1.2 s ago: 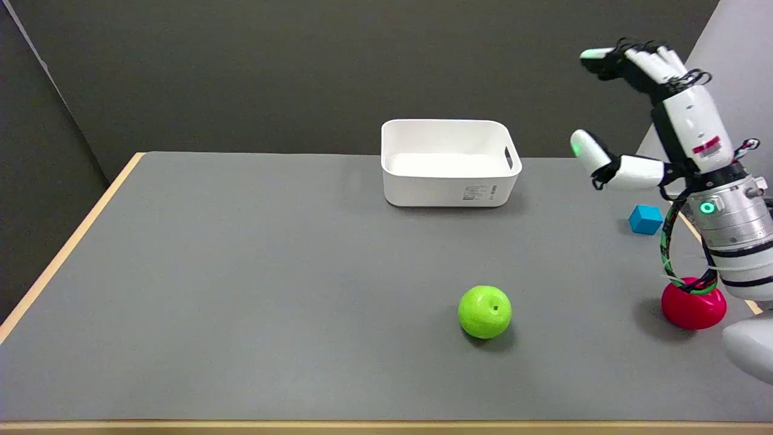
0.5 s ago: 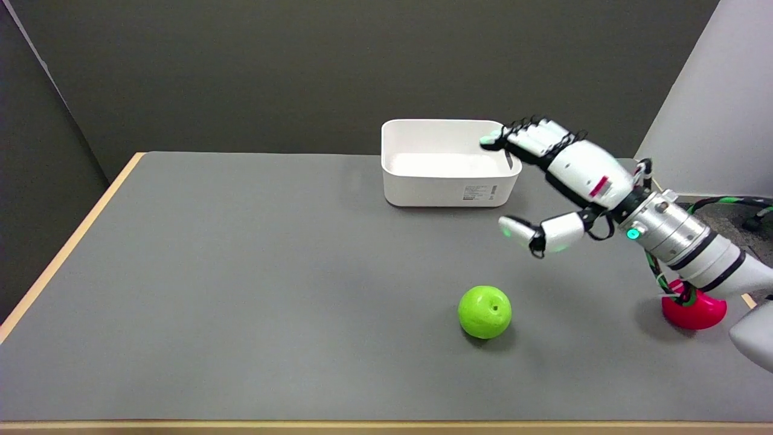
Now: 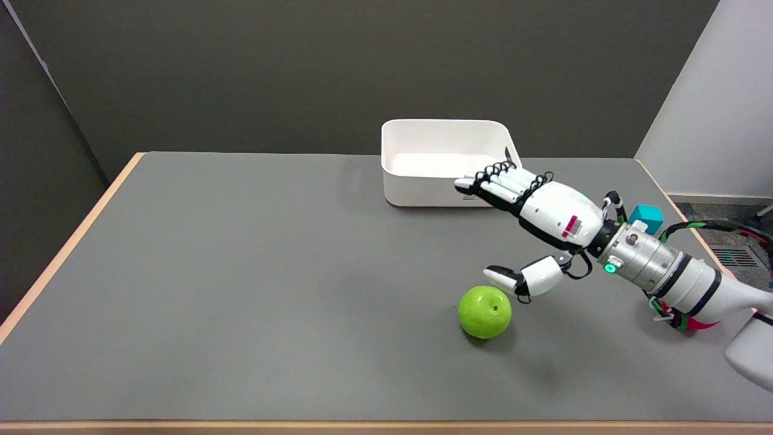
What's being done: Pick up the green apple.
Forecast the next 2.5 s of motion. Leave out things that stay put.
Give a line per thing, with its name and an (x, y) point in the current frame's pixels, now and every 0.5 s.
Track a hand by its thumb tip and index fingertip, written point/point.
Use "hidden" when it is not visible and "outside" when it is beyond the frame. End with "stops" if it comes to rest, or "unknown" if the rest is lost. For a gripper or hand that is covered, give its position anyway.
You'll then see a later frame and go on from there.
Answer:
white five-fingered robot hand: (486, 272)/(457, 184) (481, 290)/(452, 198) (487, 348)/(449, 254) (479, 345)/(445, 258) (473, 342)/(442, 264) (473, 344)/(444, 275)

